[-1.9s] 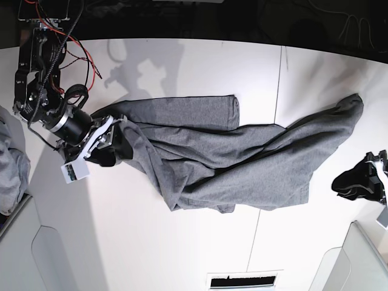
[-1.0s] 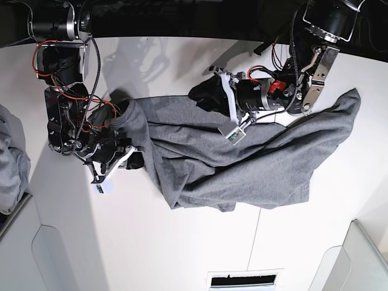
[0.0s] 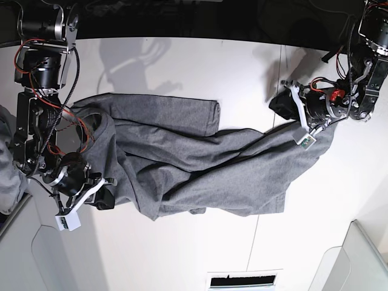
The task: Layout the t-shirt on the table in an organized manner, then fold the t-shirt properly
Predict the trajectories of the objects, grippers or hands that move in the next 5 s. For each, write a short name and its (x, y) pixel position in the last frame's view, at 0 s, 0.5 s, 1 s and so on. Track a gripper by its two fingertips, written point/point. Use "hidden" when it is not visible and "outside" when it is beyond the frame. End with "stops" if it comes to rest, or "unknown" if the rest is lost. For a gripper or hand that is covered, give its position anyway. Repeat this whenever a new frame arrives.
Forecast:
grey t-shirt: (199, 152) (199, 152) (199, 152) (199, 151) (197, 147) (196, 143) (195, 140) (196, 140) (198, 146) (207, 145) (216, 141)
robot's left gripper: (274, 110)/(265, 101) (227, 134)/(216, 125) (219, 125)/(206, 115) (213, 114)/(212, 113) (282, 108)/(282, 107) (266, 78)/(261, 68) (271, 104)/(264, 95) (239, 102)/(232, 93) (244, 81)/(237, 74) (240, 81)/(233, 74) (245, 104)/(237, 97)
robot's right gripper: (111, 213)/(110, 213) (110, 211)/(109, 211) (110, 206)/(109, 206) (109, 207)/(109, 207) (86, 208)/(86, 208) (81, 211)/(64, 209) (73, 193)/(56, 189) (75, 171)/(74, 170) (68, 207)/(68, 207) (109, 201)/(108, 201) (169, 144)/(168, 145)

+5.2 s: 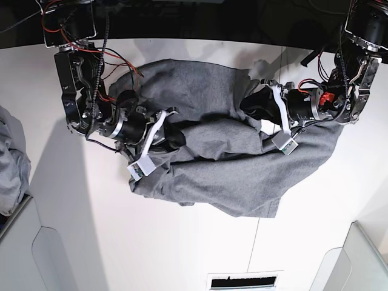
grey t-shirt: (219, 139) (216, 138) (215, 138) (216, 137) (215, 137) (216, 139) (217, 139) (217, 139) (214, 141) (210, 143) (209, 144)
robot's left gripper: (244, 112)/(237, 104) (247, 122)/(240, 115) (244, 123)/(237, 116) (244, 121)/(237, 114) (246, 118)/(239, 110) (237, 103)/(230, 97) (228, 101)/(221, 94) (230, 99)/(223, 92) (220, 75)/(213, 68) (223, 66)/(216, 60) (237, 68)/(237, 67)
robot's right gripper: (182, 149)/(178, 151) (137, 193)/(124, 195) (123, 158)/(113, 156) (135, 169)/(135, 169) (118, 215)/(117, 215) (117, 195)/(101, 196) (137, 168)/(122, 168) (136, 172)/(135, 172) (119, 212)/(118, 212) (118, 214)/(117, 214) (103, 213)/(102, 213)

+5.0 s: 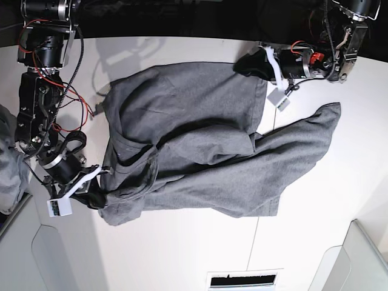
grey t-shirt: (209, 144) (204, 155) (199, 152) (213, 146) (218, 144) (218, 144) (210, 145) (207, 145) (207, 146) (206, 146) (202, 143)
robot's left gripper: (237, 68)/(237, 67) (255, 79)/(255, 79) (266, 80)/(265, 80) (293, 85)/(293, 84) (297, 112)/(292, 107) (266, 92)/(261, 88) (268, 87)/(263, 84) stops
robot's right gripper: (103, 213)/(102, 213) (75, 225)/(71, 225) (65, 220)/(47, 218) (81, 178)/(66, 174) (119, 166)/(104, 163) (111, 171)/(110, 171) (68, 194)/(51, 192) (73, 182)/(55, 178) (93, 155)/(89, 154) (60, 203)/(60, 203) (80, 201)/(60, 196)

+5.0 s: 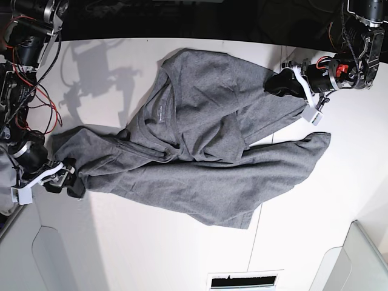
grey t-shirt: (202, 143) (198, 144) (198, 144) (198, 144) (197, 144) (197, 144) (194, 144) (187, 143) (182, 141) (178, 139) (175, 134)
robot's left gripper: (271, 87)/(266, 84) (271, 88)/(266, 85) (272, 89)/(267, 86) (272, 89)/(267, 85) (272, 89)/(267, 86) (274, 89)/(268, 86) (275, 91)/(270, 88) (280, 100)/(275, 96) (287, 151)/(281, 146) (284, 168)/(279, 167) (319, 168)/(313, 168)
robot's right gripper: (80, 201)/(60, 196) (164, 161)/(140, 169) (158, 157)/(158, 157) (140, 183)/(129, 187) (145, 160)/(143, 160) (123, 175)/(122, 175) (69, 151)/(58, 155) (80, 169)/(61, 170) (169, 136)/(151, 143) (170, 110)/(152, 117) (134, 96)/(117, 105)

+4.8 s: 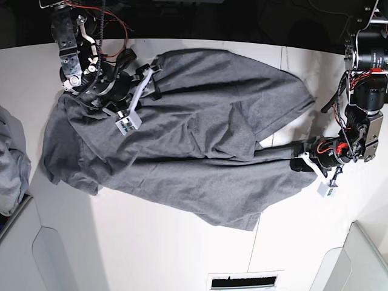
grey t-shirt: (177, 136) (173, 132) (170, 129) (170, 129) (170, 129) (170, 129) (167, 129) (166, 129) (166, 128) (170, 124) (179, 113)
robot's left gripper: (295, 167)/(288, 167) (314, 189)/(308, 188) (321, 168)/(315, 167) (339, 117)/(329, 115) (348, 128)/(337, 126) (322, 117)/(321, 116) (348, 152)/(347, 152) (349, 154)/(340, 149) (329, 181)/(319, 176) (275, 144)/(265, 137) (273, 102)/(265, 95)
robot's right gripper: (156, 98)/(138, 106) (99, 111)/(81, 116) (141, 114)/(124, 122) (141, 93)/(124, 102) (142, 86)/(126, 93) (142, 81)/(127, 88) (98, 84)/(86, 91) (98, 108)/(86, 114) (86, 160)/(74, 163) (105, 145)/(105, 145) (116, 131)/(116, 131)

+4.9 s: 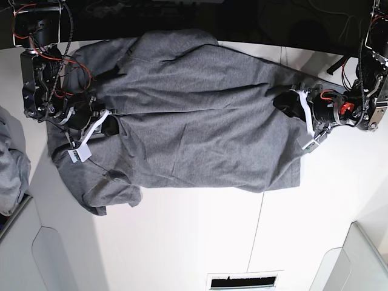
grey t-shirt: (178, 113) (180, 112) (181, 112) (181, 113) (185, 116) (186, 116) (187, 116) (184, 115) stops
robot's left gripper: (279, 110)/(270, 103) (270, 141)/(261, 132) (298, 170)/(294, 169) (280, 170)/(279, 170) (298, 187)/(297, 187) (292, 187)/(292, 187) (299, 173)/(299, 173) (303, 196)/(302, 196) (310, 179)/(309, 179) (288, 161)/(287, 161) (275, 146)/(274, 146)
robot's right gripper: (118, 131)/(117, 131) (107, 133)/(106, 133) (138, 150)/(138, 150) (188, 117)/(188, 117) (180, 84)/(180, 84) (171, 81)/(171, 81) (162, 78)/(162, 78) (144, 76)/(144, 77) (156, 99)/(156, 99) (205, 140)/(205, 140) (218, 128)/(217, 128)

